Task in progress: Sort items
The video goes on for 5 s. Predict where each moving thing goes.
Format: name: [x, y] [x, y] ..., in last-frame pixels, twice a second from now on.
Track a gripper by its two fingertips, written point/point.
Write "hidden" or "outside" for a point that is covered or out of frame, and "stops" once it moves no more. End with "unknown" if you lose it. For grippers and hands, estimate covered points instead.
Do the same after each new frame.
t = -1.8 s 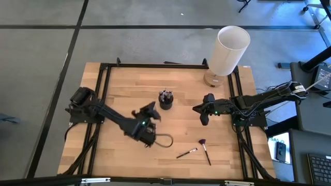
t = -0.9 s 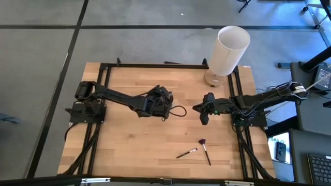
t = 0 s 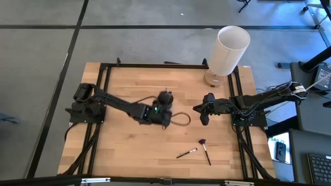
robot's left gripper: [167, 94]/[165, 96] [187, 137]/[187, 141] [199, 142]/[198, 146] [196, 145]/[197, 148] [190, 149]/[190, 153] [196, 152]/[196, 154] [196, 155]/[196, 159] [193, 157]/[193, 157] [197, 133]/[197, 133] [188, 99]/[188, 99] [178, 82]/[178, 82]
robot's right gripper: [193, 109]/[193, 108] [202, 108]/[202, 107] [211, 106]/[212, 105] stops

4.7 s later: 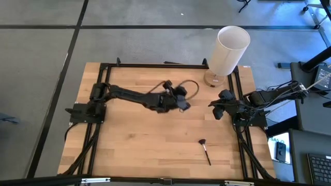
purple fan makeup brush: [205, 151] [205, 151] [205, 151] [205, 151] [205, 151] [205, 151] [205, 151] [205, 150] [205, 150] [203, 142] [188, 121]
robot's left gripper: [184, 89]/[184, 89] [175, 82]/[175, 82] [168, 81]/[168, 81] [166, 80]/[167, 81] [171, 83]/[174, 85] [190, 110]/[190, 113] [202, 135]/[201, 139] [205, 136]/[203, 142] [201, 141]/[199, 145] [200, 135]/[200, 136] [187, 118]/[187, 118]

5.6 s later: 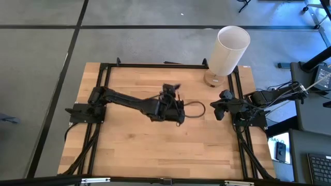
purple fan makeup brush: [178, 94] [170, 95] [165, 96] [163, 96] stops
robot's left gripper: [175, 89]/[175, 89] [163, 88]/[163, 88] [160, 94]/[160, 95] [173, 101]/[174, 103] [173, 100]/[174, 102] [175, 100]/[176, 102] [178, 105]/[179, 107] [180, 105]/[180, 106] [181, 104]/[181, 105] [181, 105]/[181, 106] [181, 108]/[181, 109]
robot's right gripper: [210, 105]/[211, 104] [210, 105]/[211, 104] [210, 105]/[211, 104] [211, 97]/[211, 97] [212, 93]/[213, 93] [213, 92]/[213, 91] [214, 87]/[214, 87] [211, 87]/[212, 86] [211, 87]/[212, 86] [211, 87]/[212, 86] [206, 90]/[207, 90]

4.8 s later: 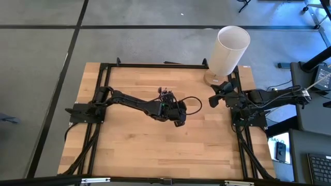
robot's left gripper: [181, 106]/[181, 107] [180, 109]/[180, 110] [166, 106]/[167, 107] [146, 106]/[146, 107] [139, 105]/[139, 106] [138, 111]/[138, 112] [138, 110]/[138, 111] [138, 110]/[138, 111] [138, 110]/[138, 111] [138, 108]/[138, 109] [138, 106]/[138, 107]
robot's right gripper: [212, 85]/[212, 85] [198, 96]/[198, 96] [180, 113]/[180, 113] [193, 116]/[192, 116] [204, 110]/[204, 110] [210, 112]/[210, 112] [213, 112]/[213, 112] [214, 112]/[214, 112] [211, 113]/[211, 113] stops

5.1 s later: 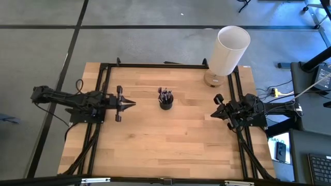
robot's left gripper: [136, 103]/[136, 105] [128, 101]/[128, 102] [126, 102]/[126, 103] [130, 98]/[130, 99] [131, 101]/[131, 102] [131, 102]/[131, 103] [131, 100]/[131, 101] [131, 104]/[131, 105] [131, 103]/[131, 104] [131, 105]/[131, 105] [131, 106]/[131, 107]
robot's right gripper: [212, 115]/[212, 115] [211, 116]/[211, 116] [210, 112]/[210, 112] [207, 110]/[207, 110] [207, 110]/[207, 110] [208, 109]/[208, 109] [211, 113]/[211, 112] [213, 112]/[213, 111] [211, 112]/[211, 111] [211, 113]/[211, 112] [209, 107]/[209, 107]

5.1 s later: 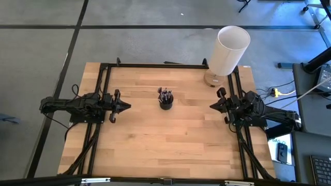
robot's right gripper: [210, 107]/[210, 107] [209, 109]/[209, 109] [210, 105]/[210, 105] [210, 96]/[210, 96] [208, 94]/[209, 94] stops

